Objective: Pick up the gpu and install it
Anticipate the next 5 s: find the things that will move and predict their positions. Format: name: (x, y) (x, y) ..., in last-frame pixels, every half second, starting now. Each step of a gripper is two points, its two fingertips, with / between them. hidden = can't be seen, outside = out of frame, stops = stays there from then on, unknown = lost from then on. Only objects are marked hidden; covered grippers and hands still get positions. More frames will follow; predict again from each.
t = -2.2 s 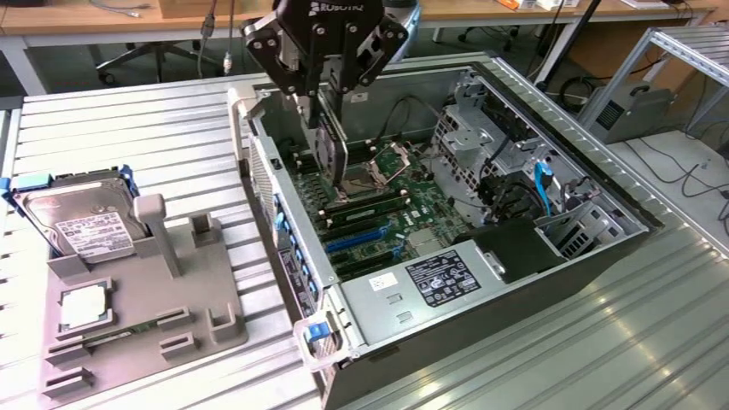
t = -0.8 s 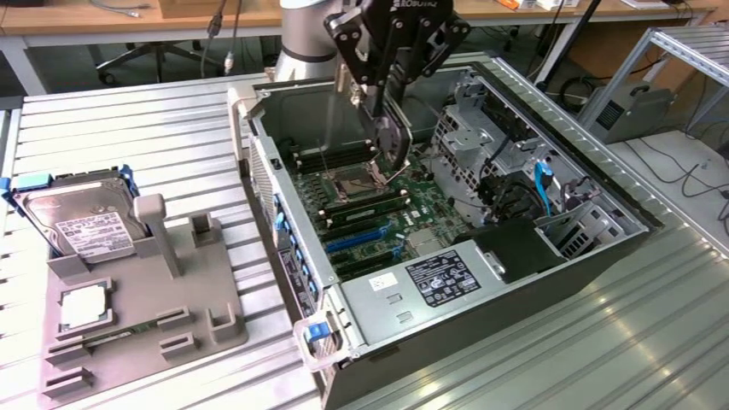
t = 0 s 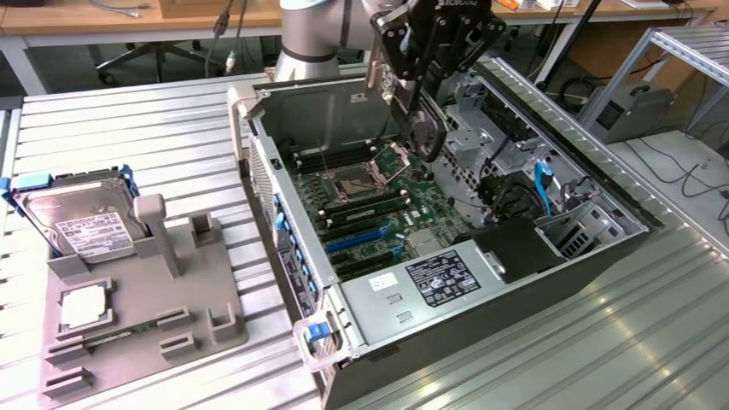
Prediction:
graphics card: (409, 107) (424, 102) (439, 98) (457, 92) (471, 88) (484, 85) stops
gripper: (425, 101)/(411, 103) (441, 99)/(428, 101) (456, 96)/(443, 98) (478, 93)/(466, 94) (492, 90)/(480, 92) (504, 88)/(493, 90) stops

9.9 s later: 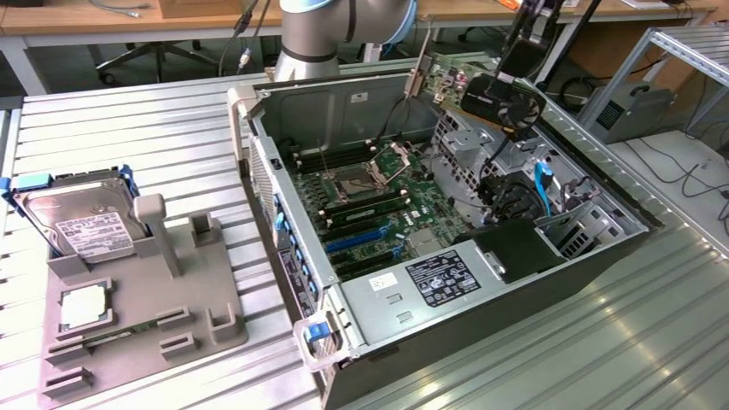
graphics card: (475, 91) (474, 92) (473, 93) (473, 95) (473, 95) (472, 97) (472, 98) (470, 100) (468, 102) stops

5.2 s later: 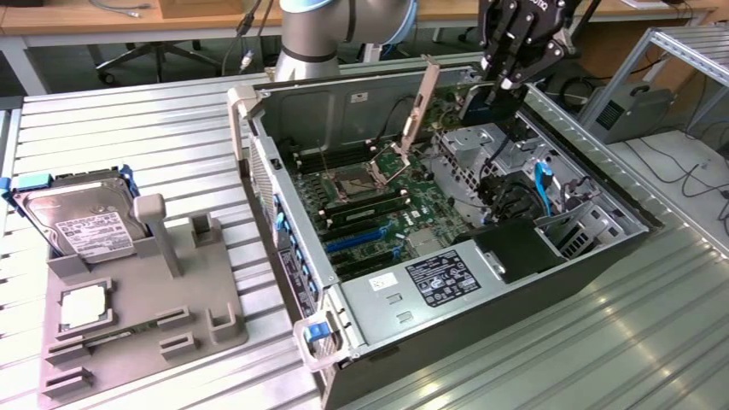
gripper: (484, 90)/(493, 99) (484, 91)/(492, 99) (484, 91)/(492, 100) (483, 93)/(491, 101) (481, 96)/(489, 105) (480, 97)/(488, 105) (480, 97)/(488, 105) (480, 98)/(488, 106) (478, 101)/(486, 110) stops

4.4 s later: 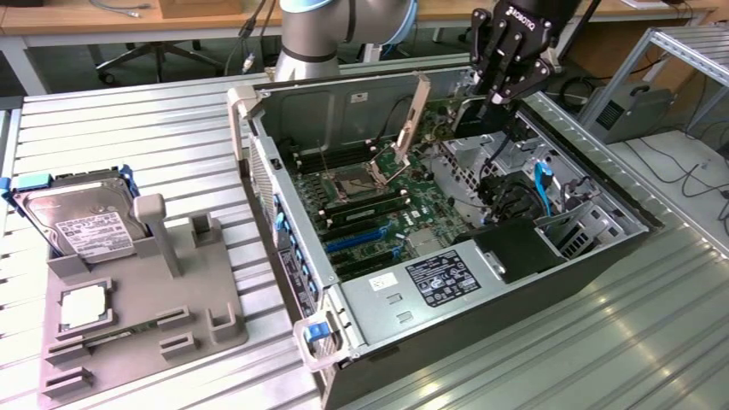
graphics card: (458, 117) (457, 117) (455, 118) (449, 120) (445, 122) (441, 124) (438, 126) (435, 127) (432, 128) stops
gripper: (477, 104)/(485, 112) (476, 104)/(484, 113) (473, 105)/(480, 114) (469, 106)/(476, 115) (465, 109)/(472, 118) (462, 110)/(470, 119) (460, 111)/(468, 120) (456, 112)/(464, 121) (452, 114)/(459, 123) stops

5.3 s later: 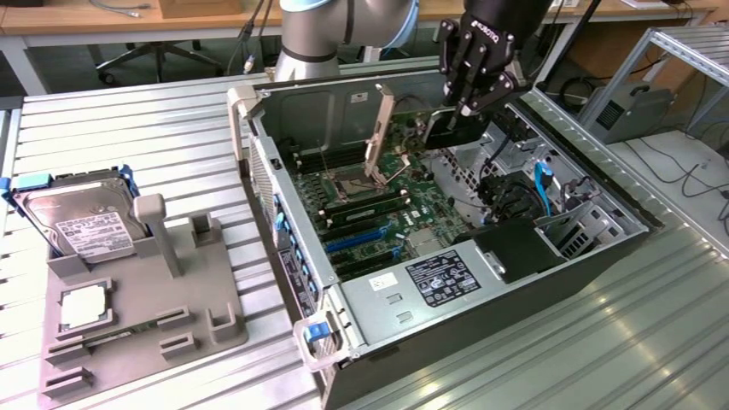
graphics card: (427, 130) (425, 132) (422, 134) (418, 137) (414, 137) (411, 139) (407, 140) (403, 142) (400, 145) (398, 149) (396, 153)
gripper: (448, 115)/(455, 124) (445, 117)/(452, 126) (442, 119)/(449, 128) (438, 120)/(445, 130) (435, 122)/(442, 131) (431, 123)/(438, 132) (427, 125)/(434, 134) (423, 127)/(430, 136) (419, 130)/(426, 139) (417, 134)/(424, 144) (415, 138)/(422, 147)

